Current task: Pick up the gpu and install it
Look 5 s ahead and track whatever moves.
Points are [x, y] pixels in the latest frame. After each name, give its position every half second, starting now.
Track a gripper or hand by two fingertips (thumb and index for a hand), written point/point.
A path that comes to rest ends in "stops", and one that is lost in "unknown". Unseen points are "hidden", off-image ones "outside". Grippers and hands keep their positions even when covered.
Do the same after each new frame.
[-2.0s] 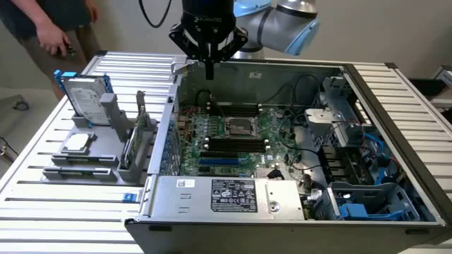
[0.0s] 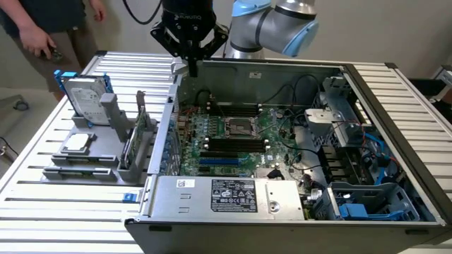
gripper: [193, 74]/[193, 74] [181, 74]/[181, 74] [170, 76]/[169, 76] [158, 77]/[157, 77] [147, 79]/[147, 78] [139, 80]/[139, 80] [135, 84]/[135, 84] [133, 88]/[133, 88] [127, 91]/[127, 91] [123, 91]/[123, 91] [123, 91]/[123, 91]

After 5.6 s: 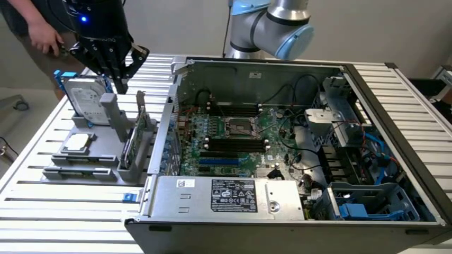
human hand on the left: [64, 43]/[57, 55] [61, 43]/[55, 55] [56, 41]/[49, 53] [50, 40]/[42, 50] [49, 40]/[42, 51] stops
gripper: [123, 91]/[123, 91] [125, 91]/[121, 91] [130, 92]/[115, 90] [129, 95]/[112, 94] [128, 99]/[111, 97] [129, 103]/[112, 101] [130, 106]/[113, 106] [130, 110]/[114, 110] [131, 113]/[115, 113] [132, 116]/[116, 117] [134, 119]/[118, 120]

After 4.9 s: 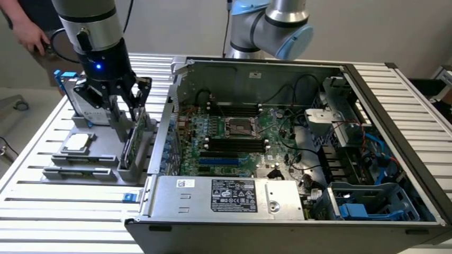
human hand on the left: [49, 43]/[42, 54] [46, 42]/[39, 53] [40, 43]/[32, 54] [30, 46]/[23, 56] outside outside outside outside outside outside outside
human hand on the right: outside outside outside outside outside outside outside [36, 35]/[43, 38] [27, 35]/[35, 39] [18, 36]/[26, 40] [13, 36]/[21, 40]
gripper: [134, 119]/[118, 120] [135, 122]/[119, 123] [136, 125]/[120, 126] [137, 128]/[121, 129] [138, 132]/[123, 132] [139, 134]/[124, 135] stops

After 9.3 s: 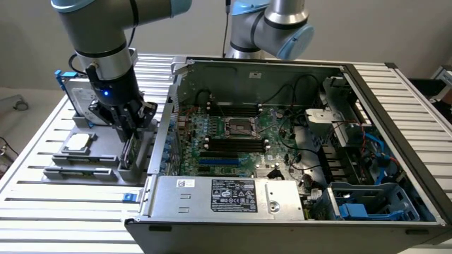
graphics card: [134, 139] [134, 139] [134, 139] [133, 138] [132, 135] [131, 131] [130, 124] [128, 118] [127, 111] [128, 105] [129, 100]
human hand on the left: outside outside outside outside outside [18, 72]/[10, 83] [44, 68]/[36, 77] [76, 63]/[70, 70] [88, 50]/[81, 56] outside [182, 56]/[176, 65]
human hand on the right: outside outside outside outside [19, 43]/[26, 46] [53, 28]/[57, 31] [88, 25]/[93, 28] [125, 25]/[129, 29] [159, 22]/[163, 26] [176, 19]/[181, 22] outside
gripper: [137, 136]/[129, 136] [137, 136]/[129, 136] [137, 136]/[130, 136] [137, 135]/[129, 134] [135, 131]/[128, 130] [134, 124]/[126, 124] [133, 117]/[124, 117] [132, 109]/[123, 109] [131, 101]/[122, 100] [132, 93]/[123, 92] [134, 87]/[124, 86]

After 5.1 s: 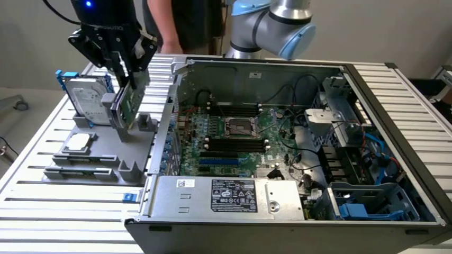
graphics card: [129, 99] [132, 96] [136, 93] [140, 92] [144, 93] [152, 93] [160, 92] [169, 92] [177, 91] [187, 91] [196, 91]
human hand on the left: [182, 56]/[176, 65] [196, 58]/[191, 66] [215, 54]/[210, 60] [239, 53]/[233, 57] [268, 55]/[262, 59] [302, 51]/[295, 56] [337, 44]/[329, 51] [372, 38]/[362, 46] [408, 31]/[396, 42] outside outside
human hand on the right: outside outside outside [318, 16]/[322, 19] [330, 30]/[334, 33] [348, 32]/[352, 35] [367, 31]/[371, 34] [387, 30]/[390, 33] [406, 28]/[410, 32] outside outside
gripper: [134, 86]/[125, 85] [137, 80]/[127, 80] [142, 76]/[132, 75] [145, 75]/[135, 74] [149, 77]/[139, 76] [157, 77]/[147, 76] [166, 77]/[156, 76] [176, 77]/[165, 76] [186, 77]/[176, 76] [198, 77]/[187, 75] [211, 77]/[201, 76]

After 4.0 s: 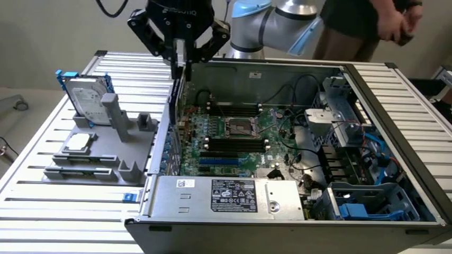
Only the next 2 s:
graphics card: [177, 91] [187, 91] [196, 91] [206, 91] [216, 90]
gripper: [186, 77]/[176, 76] [198, 77]/[187, 75] [211, 77]/[201, 76] [224, 77]/[213, 76] [224, 77]/[213, 76]

